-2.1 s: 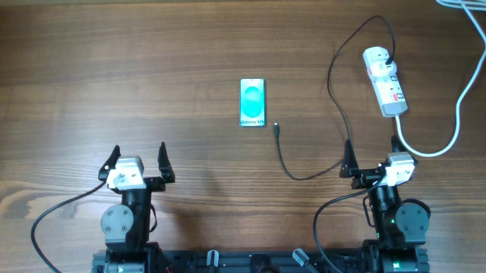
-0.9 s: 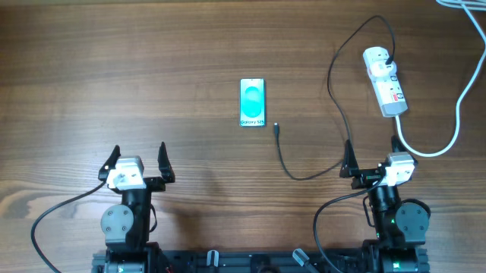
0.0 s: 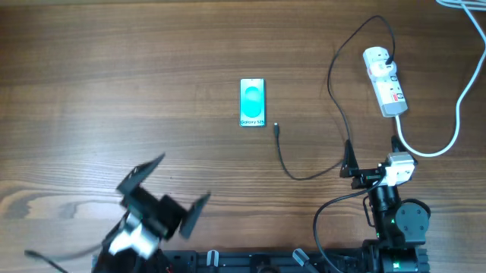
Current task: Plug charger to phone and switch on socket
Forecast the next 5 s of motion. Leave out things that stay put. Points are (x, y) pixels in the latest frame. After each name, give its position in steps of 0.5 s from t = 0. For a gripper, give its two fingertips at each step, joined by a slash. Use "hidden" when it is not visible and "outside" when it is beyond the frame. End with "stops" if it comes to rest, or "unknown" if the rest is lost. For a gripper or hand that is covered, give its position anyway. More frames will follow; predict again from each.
robot's left gripper: (163, 154)/(206, 189) (146, 110)/(189, 151) (202, 67)/(233, 67) (225, 67)/(266, 66) (237, 94)/(272, 92) (236, 97)/(270, 96) (237, 100)/(270, 99) (237, 99)/(270, 99) (237, 102)/(269, 102) (236, 103)/(268, 104) (237, 104)/(265, 105)

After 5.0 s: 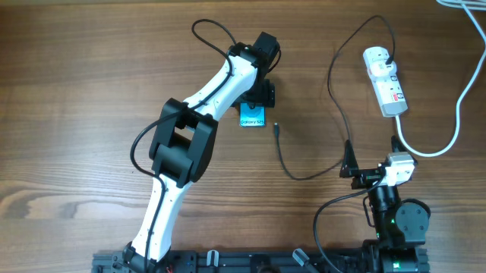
robot's left gripper: (237, 104)/(265, 105) (236, 103)/(268, 104) (238, 104)/(264, 105) (238, 106)/(263, 107) (240, 108)/(264, 108) (243, 107)/(267, 107) (242, 103)/(266, 97) (241, 98)/(275, 94) (240, 97)/(273, 91) (241, 103)/(273, 100) (238, 108)/(268, 107)

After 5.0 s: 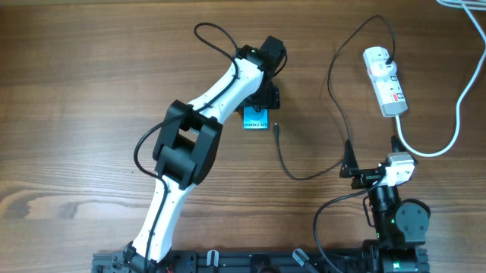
teal-screen Galaxy phone: (256, 105) (255, 105) (254, 105) (254, 111) (255, 114) (256, 112) (256, 112) (256, 112) (256, 112) (255, 116) (248, 121)
robot's left gripper: (238, 108)/(268, 107) (241, 103)/(268, 104) (243, 103)/(267, 105) (243, 108)/(266, 109) (243, 109)/(267, 109) (241, 112)/(268, 113) (240, 110)/(270, 111) (243, 113)/(271, 113) (246, 112)/(269, 112) (244, 115)/(266, 115) (240, 120)/(263, 121)

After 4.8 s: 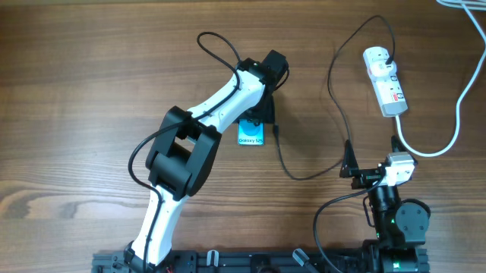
teal-screen Galaxy phone: (251, 121) (244, 120) (240, 118) (239, 118) (241, 118) (240, 119) (233, 120) (237, 122) (266, 108) (277, 106) (279, 107)
robot's left gripper: (240, 120)/(263, 121) (235, 121)/(258, 121) (227, 117)/(252, 115) (226, 118)/(254, 115) (231, 119)/(253, 116) (229, 120)/(250, 117) (221, 120)/(244, 116) (228, 123)/(250, 116) (236, 116)/(251, 101) (227, 111)/(245, 92) (229, 98)/(263, 85)
robot's right gripper: (349, 141)/(391, 137) (349, 141)/(391, 137) (349, 141)/(391, 137) (349, 141)/(391, 137) (349, 141)/(391, 137) (349, 141)/(391, 137) (349, 141)/(391, 137) (349, 141)/(391, 137) (349, 141)/(391, 137) (340, 143)/(379, 134) (342, 138)/(377, 132)

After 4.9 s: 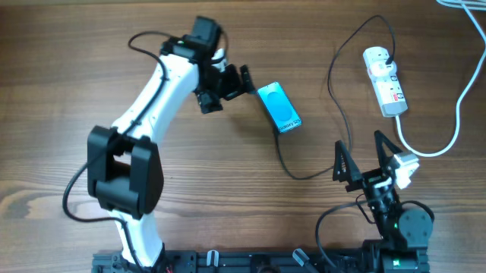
teal-screen Galaxy phone: (279, 107) (279, 107) (279, 107) (279, 107) (279, 107) (279, 107) (279, 107) (279, 107) (270, 113) (261, 119) (256, 122)
robot's left gripper: (224, 105)/(256, 91) (247, 75)/(283, 63) (258, 84)/(292, 72) (265, 99)/(297, 90) (256, 107)/(287, 100) (245, 104)/(276, 98) (263, 100)/(296, 91) (260, 105)/(292, 97) (250, 108)/(278, 102) (231, 106)/(260, 102) (232, 122)/(263, 109)
robot's right gripper: (338, 141)/(374, 132) (350, 145)/(385, 154) (349, 151)/(382, 161) stops

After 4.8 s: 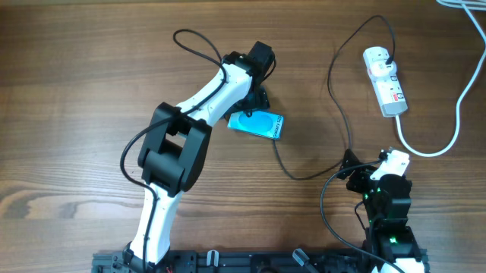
teal-screen Galaxy phone: (256, 122) (256, 122) (256, 122) (255, 123) (252, 123) (235, 117) (225, 111) (245, 117) (230, 111) stops
robot's left gripper: (224, 114)/(256, 108) (244, 137)/(271, 115) (257, 140)/(267, 108) (254, 139)/(260, 108) (255, 137)/(259, 117) (232, 126)/(239, 108) (212, 117)/(231, 110) (234, 115)/(254, 119) (219, 113)/(241, 112) (219, 112)/(243, 112) (216, 112)/(246, 112)

